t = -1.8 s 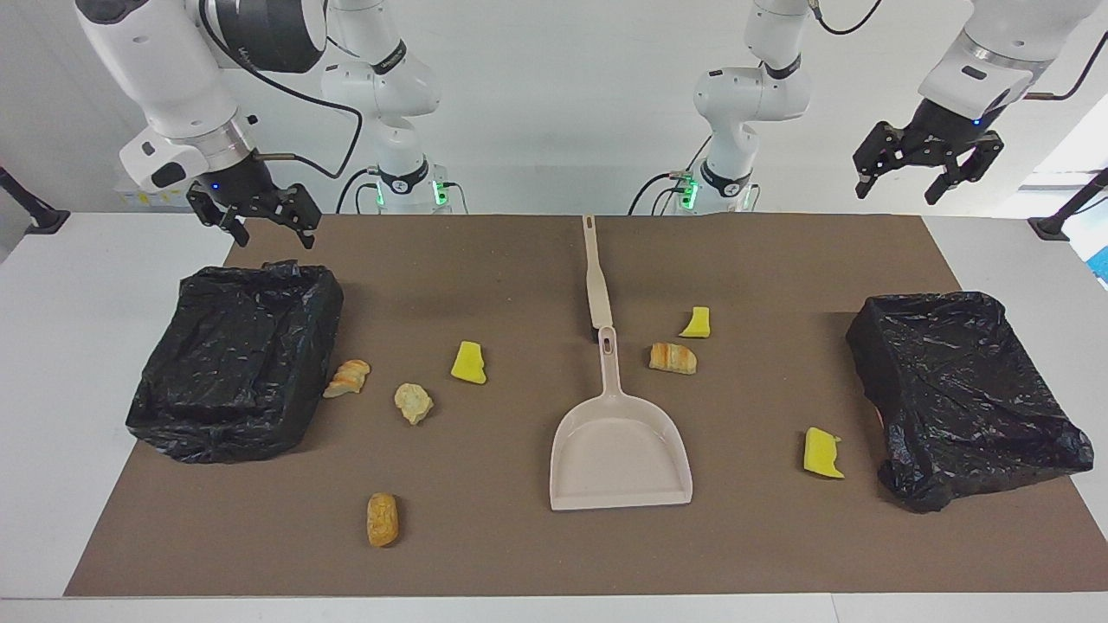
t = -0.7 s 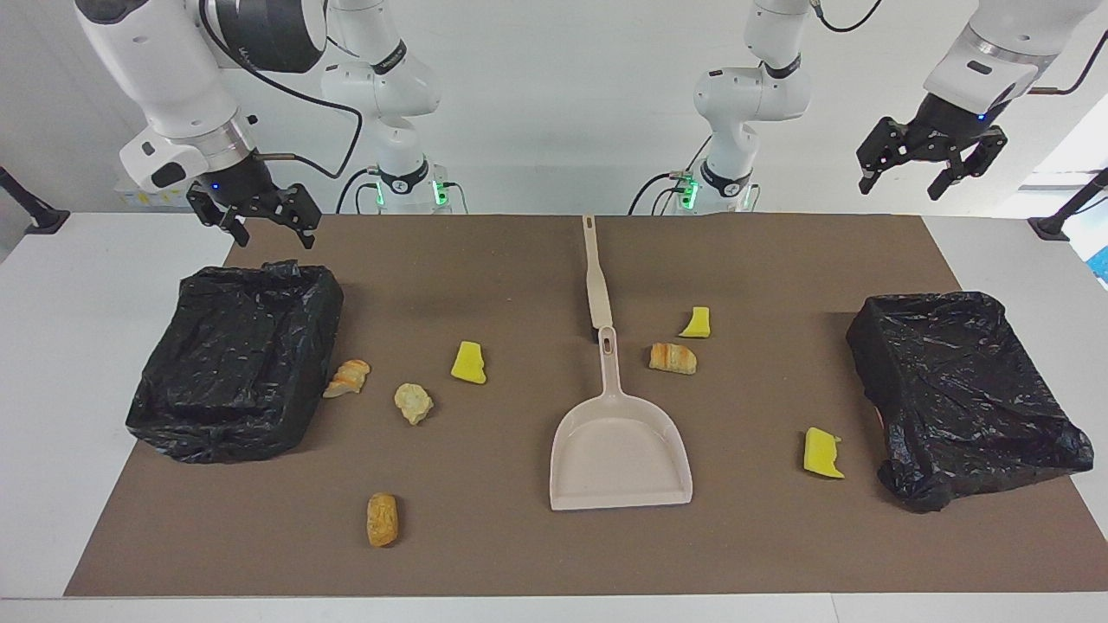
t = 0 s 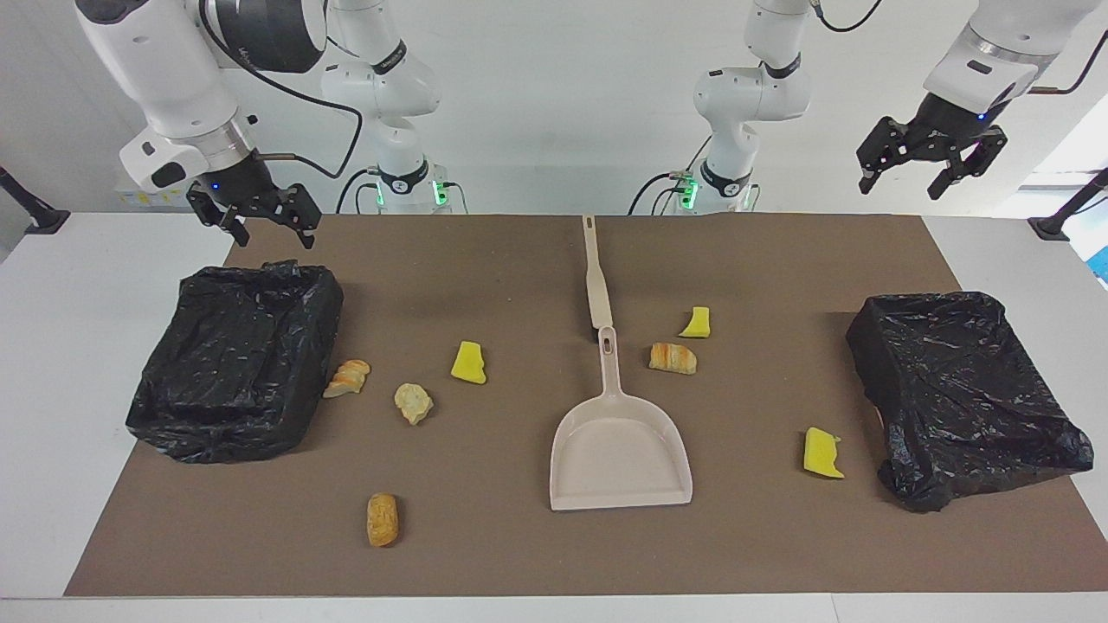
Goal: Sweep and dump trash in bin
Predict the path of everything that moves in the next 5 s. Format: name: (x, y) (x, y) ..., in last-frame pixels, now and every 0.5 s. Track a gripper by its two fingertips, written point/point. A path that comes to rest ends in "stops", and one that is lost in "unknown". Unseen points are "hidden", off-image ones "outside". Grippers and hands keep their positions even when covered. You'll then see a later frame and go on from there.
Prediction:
robot's left gripper: (870, 188)/(934, 193) (866, 189)/(930, 194) (862, 188)/(925, 193) (853, 188)/(916, 193) (793, 192)/(854, 200) (688, 210)/(743, 217) (633, 218)/(684, 224) (604, 230)/(651, 236) (578, 245)/(622, 248) (575, 247)/(617, 251) (571, 242)/(611, 246)
robot's right gripper: (247, 242)/(307, 244) (247, 242)/(307, 244) (245, 241)/(306, 244) (240, 241)/(299, 244) (252, 235)/(311, 237) (295, 260)/(354, 258) (392, 320)/(446, 314) (476, 349)/(529, 344) (528, 362)/(578, 356) (562, 367)/(612, 362) (579, 370)/(626, 365)

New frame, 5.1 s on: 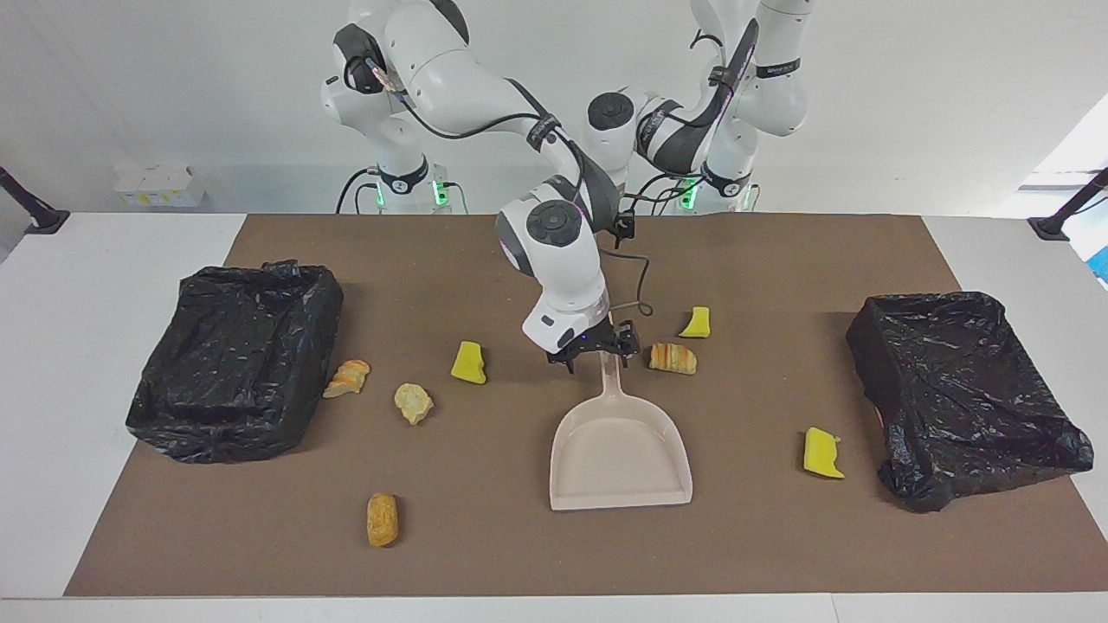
beige dustpan: (620, 441) (621, 441) (581, 445) (551, 434) (527, 400) (533, 359) (545, 332) (535, 321) (535, 328) stops
beige hand brush: hidden hidden (596, 280) (592, 283) (601, 281) (668, 303) (783, 354) (899, 423) (875, 434) (833, 422) (754, 384)
yellow sponge piece: (822, 453) (822, 453) (822, 453) (822, 453) (822, 453) (822, 453) (822, 453) (822, 453) (822, 453) (799, 443) (724, 402)
striped bread roll piece: (672, 358) (672, 358) (672, 358) (672, 358) (672, 358) (672, 358) (672, 358) (672, 358) (672, 358) (672, 358) (648, 343)
robot's left gripper: (571, 242)/(611, 246) (575, 242)/(605, 244) (580, 242)/(604, 244) (586, 243)/(597, 244) (607, 234)/(620, 234) (703, 265)/(717, 264) (807, 310)/(822, 310) (875, 359)/(891, 358) (859, 369)/(875, 370) (816, 351)/(831, 354) (743, 315)/(756, 320)
robot's right gripper: (582, 370)/(625, 365) (598, 370)/(615, 368) (564, 371)/(582, 370) (495, 333)/(513, 329) (468, 317)/(482, 307) (478, 302)/(488, 290) (480, 304)/(486, 290) (471, 300)/(475, 287) (473, 314)/(477, 300) (476, 316)/(479, 302) (482, 314)/(485, 301)

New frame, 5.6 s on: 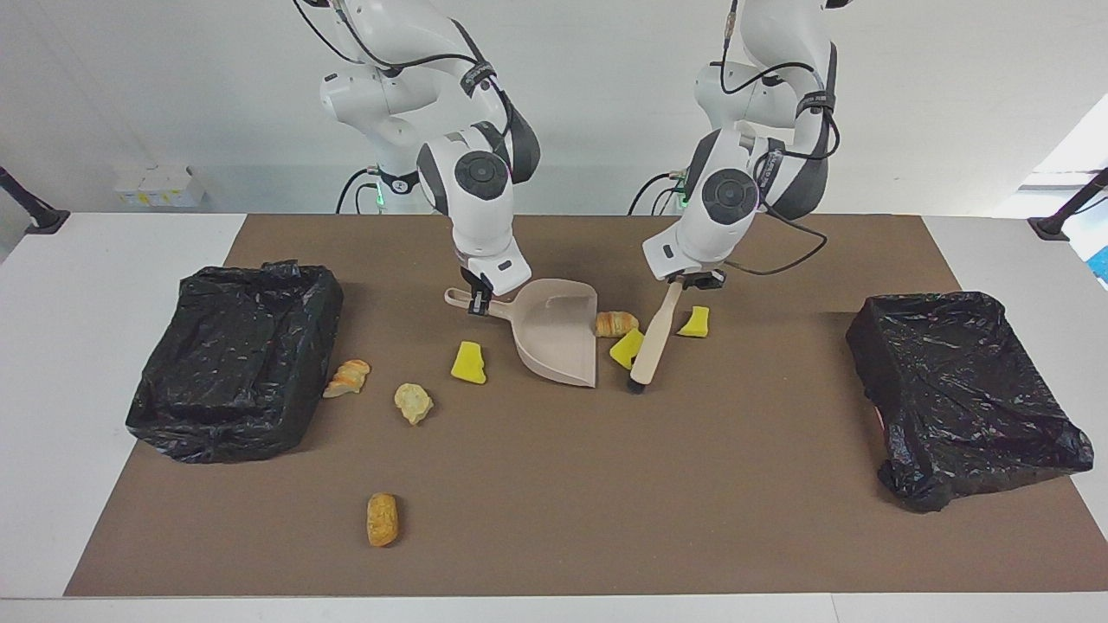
beige dustpan: (545, 327) (545, 327) (545, 327) (546, 327) (561, 320) (568, 318) (571, 318) (559, 324) (539, 322) (485, 315) (400, 309)
beige hand brush: (654, 334) (672, 319) (707, 306) (738, 295) (714, 316) (632, 310) (613, 295) (620, 291) (626, 286) (610, 264) (598, 249)
yellow sponge piece: (627, 350) (630, 358) (630, 358) (630, 358) (628, 358) (559, 336) (568, 342) (560, 349) (542, 348) (490, 343) (401, 339)
small yellow and green sponge piece: (696, 324) (696, 324) (696, 324) (696, 324) (686, 327) (591, 334) (586, 328) (589, 333) (576, 327) (523, 316) (436, 311)
striped bread roll piece: (616, 324) (616, 324) (616, 324) (617, 323) (630, 318) (575, 294) (570, 306) (561, 316) (542, 314) (487, 306) (402, 302)
robot's left gripper: (672, 281)/(684, 286) (664, 262)/(677, 262) (698, 257)/(711, 253) (707, 248)/(718, 243) (684, 271)/(695, 267) (622, 260)/(635, 260) (603, 244)/(615, 246) (604, 239)/(616, 238) (609, 239)/(621, 238) (594, 216)/(606, 215) (581, 207)/(592, 206)
robot's right gripper: (483, 314)/(486, 301) (483, 316)/(486, 302) (483, 316)/(486, 302) (484, 315)/(487, 301) (500, 310)/(502, 297) (507, 309)/(510, 296) (509, 310)/(512, 297) (499, 317)/(502, 304) (477, 313)/(480, 299) (417, 315)/(418, 299) (330, 318)/(332, 302)

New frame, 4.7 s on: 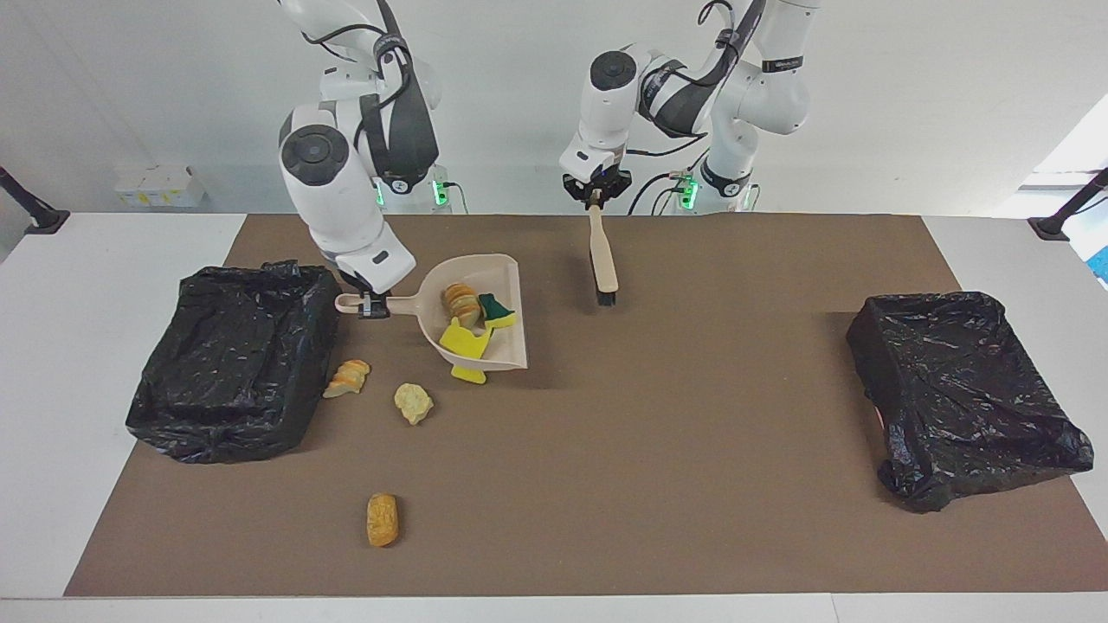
beige dustpan: (459, 311) (354, 308) (266, 310) (200, 318) (189, 321) (163, 318) (171, 313) (195, 308) (211, 305) (252, 308) (339, 331)
yellow sponge piece: (464, 341) (351, 338) (263, 343) (204, 354) (215, 357) (216, 354) (246, 352) (273, 356) (261, 376) (242, 398) (242, 398)
small yellow and green sponge piece: (497, 311) (388, 310) (305, 319) (251, 338) (276, 355) (275, 355) (281, 353) (287, 354) (287, 356) (286, 355) hidden
striped bread roll piece: (460, 303) (355, 301) (275, 304) (223, 314) (267, 329) (264, 335) (264, 337) (264, 337) (263, 337) hidden (263, 337)
robot's left gripper: (585, 208)/(597, 208) (582, 206)/(593, 205) (581, 207)/(592, 206) (582, 209)/(593, 208) (580, 213)/(599, 213) (576, 237)/(618, 239) (624, 257)/(673, 263) (691, 239)/(746, 246) (731, 237)/(788, 244) (753, 233)/(810, 240) (835, 205)/(899, 210)
robot's right gripper: (383, 315)/(384, 300) (278, 312)/(281, 296) (146, 289)/(153, 273) (99, 279)/(110, 264) (102, 274)/(113, 259) (65, 283)/(73, 267) (76, 283)/(80, 266) (104, 274)/(113, 259) (96, 269)/(106, 254) (144, 267)/(156, 252) (263, 271)/(280, 260)

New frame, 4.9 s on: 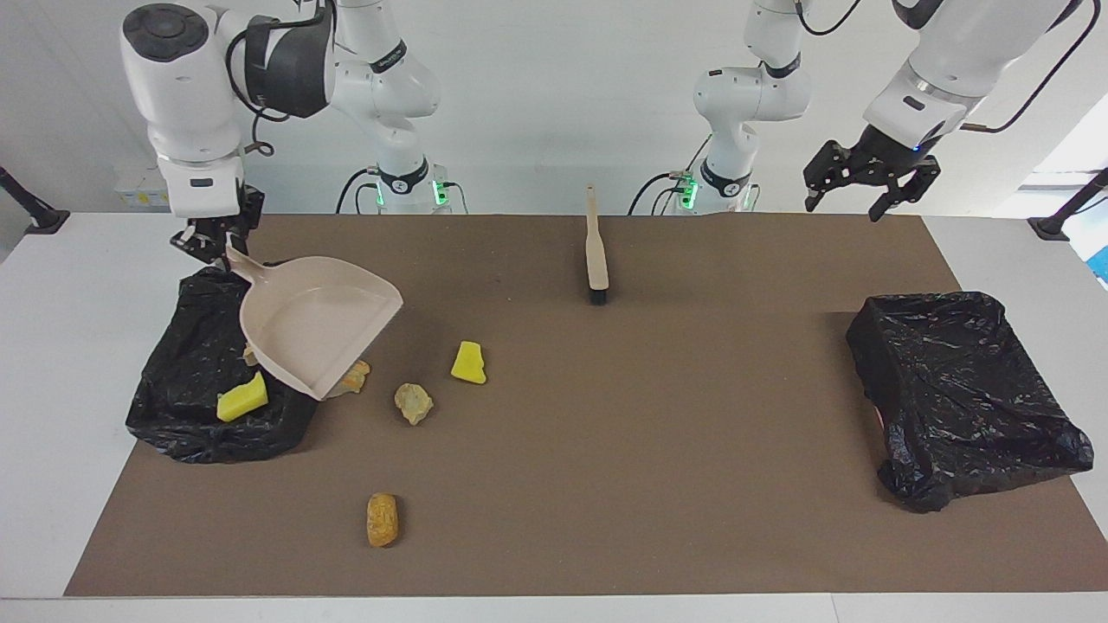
beige dustpan: (313, 320) (405, 359) (504, 394) (578, 424) (601, 440) stops
robot's left gripper: (815, 208)/(874, 216) (844, 199)/(912, 204) (869, 202)/(934, 207) (869, 209)/(934, 214) (870, 214)/(934, 219) (869, 214)/(934, 219) (867, 215)/(932, 221) (857, 215)/(923, 222) (813, 237)/(880, 246) (708, 297)/(769, 310) (628, 347)/(683, 356)
robot's right gripper: (222, 266)/(237, 254) (356, 283)/(374, 276) (473, 317)/(490, 313) (583, 358)/(599, 358) (582, 366)/(623, 365) (567, 324)/(618, 322) (533, 258)/(584, 258) (543, 222)/(590, 219) (564, 224)/(607, 220) (571, 215)/(610, 216) (576, 218)/(603, 218)

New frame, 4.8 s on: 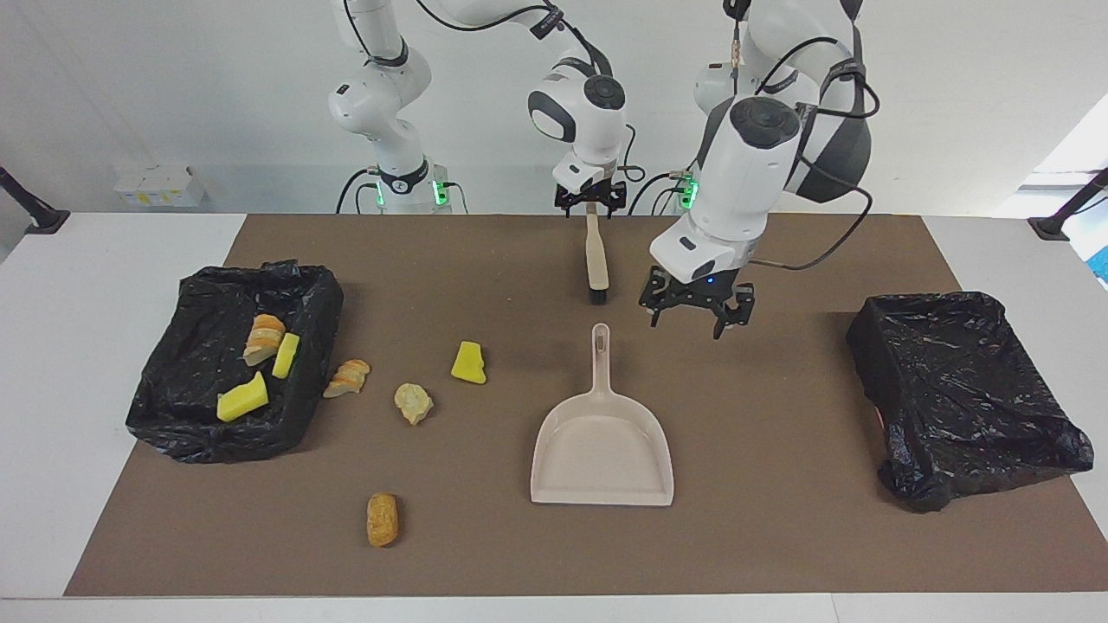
beige dustpan: (601, 440) (601, 440) (601, 440) (601, 440) (601, 443) (603, 432) (604, 401) (605, 375) (604, 363) stops
beige hand brush: (596, 251) (590, 253) (552, 259) (503, 282) (425, 324) (349, 354) (345, 367) (393, 367) (394, 391) (369, 446) (358, 500)
croissant piece: (348, 377) (348, 377) (348, 377) (348, 377) (348, 377) (348, 377) (349, 377) (397, 377) (417, 377) stops
pale bread chunk: (412, 403) (412, 403) (412, 403) (412, 403) (412, 403) (412, 403) (412, 403) (430, 404) stops
robot's left gripper: (658, 325)/(716, 335) (616, 361)/(669, 370) (588, 370)/(638, 379) (588, 374)/(626, 380) (599, 378)/(615, 381) (616, 368)/(633, 373) (642, 339)/(656, 348) (655, 331)/(665, 343) (654, 320)/(662, 333) stops
robot's right gripper: (570, 216)/(608, 216) (584, 219)/(595, 219) (563, 222)/(574, 224) (519, 234)/(531, 237) (443, 274)/(456, 276) (347, 305)/(361, 307) (341, 317)/(355, 319) (405, 319)/(418, 319) (393, 324)/(408, 323) (345, 388)/(360, 386) (333, 441)/(349, 439)

